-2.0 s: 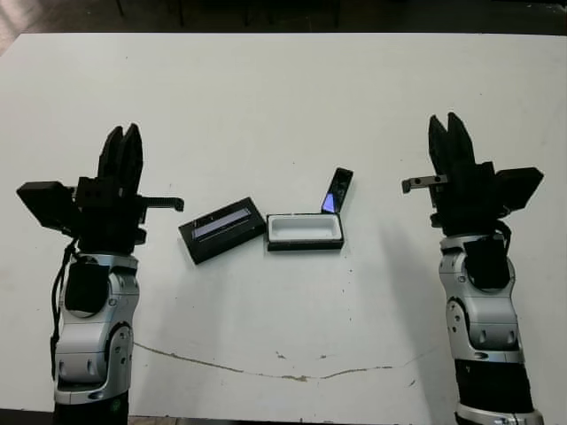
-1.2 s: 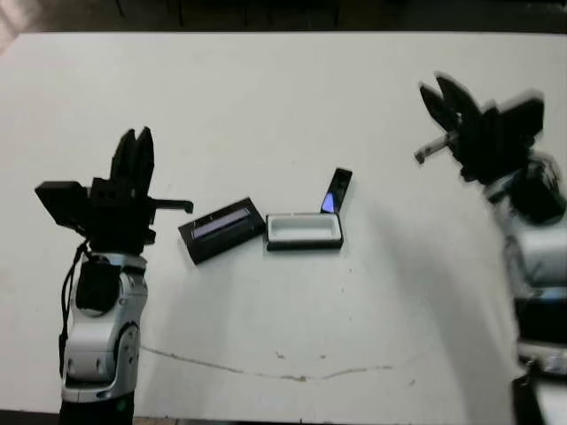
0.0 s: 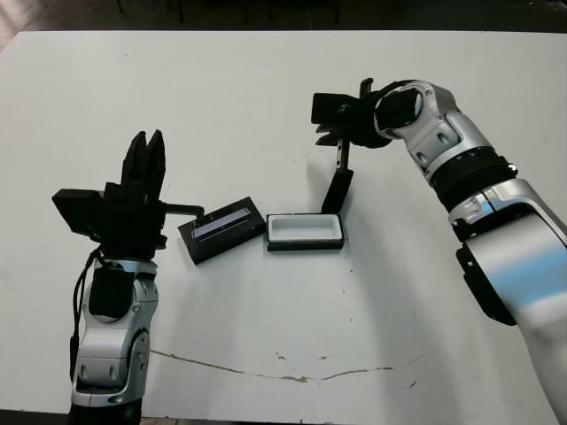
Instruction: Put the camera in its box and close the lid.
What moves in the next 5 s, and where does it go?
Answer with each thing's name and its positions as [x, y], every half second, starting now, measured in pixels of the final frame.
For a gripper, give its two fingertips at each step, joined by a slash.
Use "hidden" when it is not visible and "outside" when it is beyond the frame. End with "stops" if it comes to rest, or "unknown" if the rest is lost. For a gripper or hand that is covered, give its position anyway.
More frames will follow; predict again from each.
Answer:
small black camera: [338, 191] [338, 191] [340, 192] [350, 198] [354, 207] [354, 214] stops
left gripper: [143, 131]/[159, 129] [142, 137]/[158, 136] [141, 143]/[156, 141] [139, 142]/[154, 140] [136, 140]/[152, 138] [137, 135]/[152, 134] [137, 136]/[152, 134] [134, 136]/[150, 134] stops
right gripper: [315, 143]/[316, 131] [315, 161]/[316, 149] [320, 175]/[321, 165] [343, 182]/[343, 172] [355, 195]/[355, 184] [360, 205]/[358, 196] [374, 195]/[374, 185] [402, 159]/[408, 149] [407, 161]/[423, 140] [376, 217]/[407, 174] [363, 238]/[403, 186]

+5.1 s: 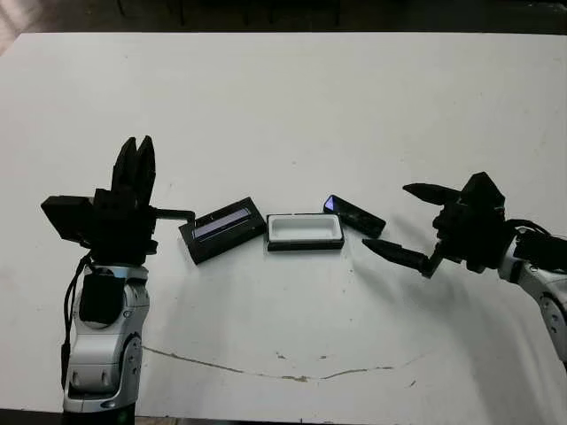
small black camera: [354, 216] [354, 216] [354, 216] [355, 215] [359, 211] [359, 197] [348, 173] [327, 202] [319, 215] [314, 221] [309, 227]
right gripper: [361, 241]/[402, 187] [358, 250]/[395, 197] [351, 244]/[384, 203] [357, 232]/[378, 207] [366, 226]/[379, 206] [370, 212]/[381, 191] [361, 187]/[371, 165] [343, 211]/[345, 186] [335, 223]/[334, 197] [329, 229]/[328, 204] [324, 233]/[322, 209]

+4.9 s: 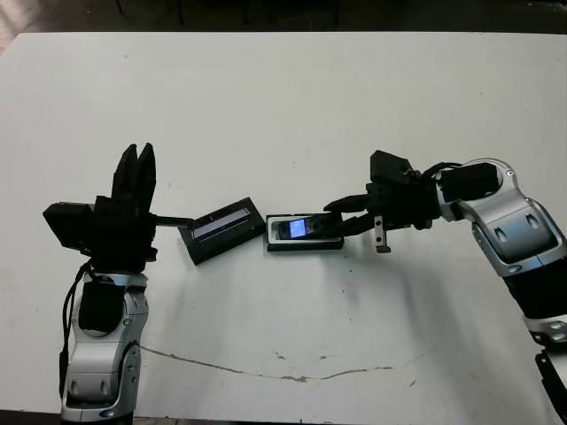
black box lid with purple stripe: [222, 230] [222, 230] [222, 230] [222, 230] [222, 230] [222, 230] [222, 230] [222, 230] [222, 230] [222, 227] [218, 199]
left gripper: [134, 144]/[149, 143] [135, 149]/[150, 147] [135, 151]/[150, 150] [132, 142]/[150, 145] [129, 126]/[152, 136] [141, 128]/[164, 151] [175, 157]/[194, 202] [210, 186]/[223, 254] [199, 204]/[220, 267] [192, 209]/[215, 254] [185, 189]/[209, 227]
right gripper: [325, 233]/[323, 209] [320, 235]/[318, 211] [320, 230]/[318, 187] [339, 210]/[343, 166] [367, 185]/[382, 157] [386, 169]/[406, 153] [390, 167]/[406, 155] [394, 166]/[407, 157] stops

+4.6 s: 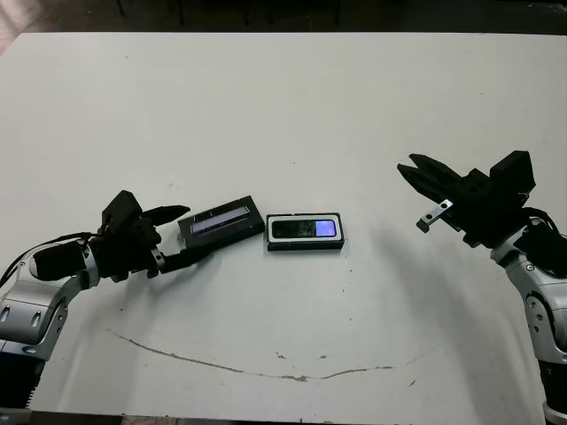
black box lid with purple stripe: [221, 227] [217, 192] [213, 157] [260, 174] [287, 204] [287, 211] [289, 213] [292, 209] [290, 208] [280, 214] [278, 215]
left gripper: [190, 209]/[214, 250] [184, 184]/[208, 221] [178, 159]/[203, 192] [226, 170]/[245, 203] [253, 196]/[266, 230] [253, 204]/[265, 239] [254, 207]/[266, 243] [258, 205]/[270, 240] [258, 205]/[270, 241] [251, 212]/[260, 249] [249, 213]/[257, 250]
right gripper: [397, 165]/[409, 155] [396, 165]/[408, 156] [395, 166]/[407, 157] [397, 166]/[409, 157] [403, 165]/[416, 156] [406, 166]/[418, 157] [406, 169]/[418, 159] stops

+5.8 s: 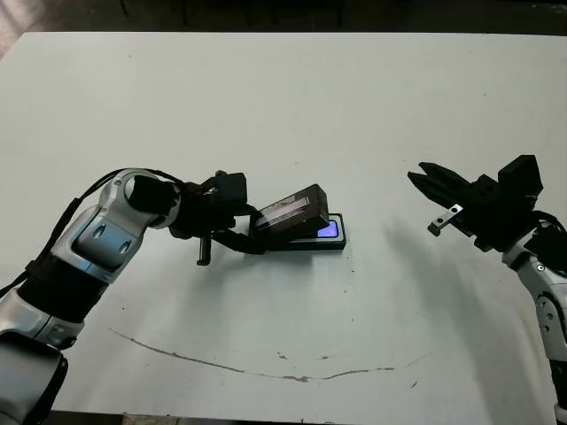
black box lid with purple stripe: [289, 216] [301, 217] [309, 222] [312, 225] [312, 229] [309, 231] stops
left gripper: [260, 212]/[266, 250] [268, 213]/[277, 249] [275, 214]/[283, 249] [277, 215]/[285, 250] [280, 217]/[288, 251] [291, 206]/[299, 268] [281, 192]/[293, 270] [232, 174]/[252, 248] [186, 149]/[224, 202] [235, 166]/[266, 185] [304, 207]/[319, 207]

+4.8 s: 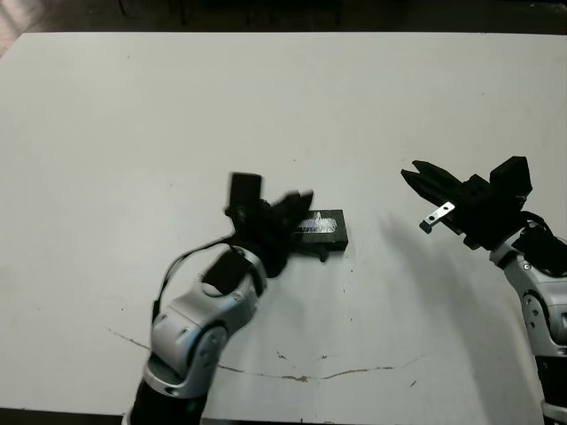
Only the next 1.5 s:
left gripper: [299, 192]/[313, 191] [304, 217]/[318, 218] [252, 184]/[265, 185] [182, 128]/[195, 127]
right gripper: [400, 171]/[412, 161] [400, 171]/[411, 163] [400, 162]/[413, 154] [400, 148]/[415, 141]

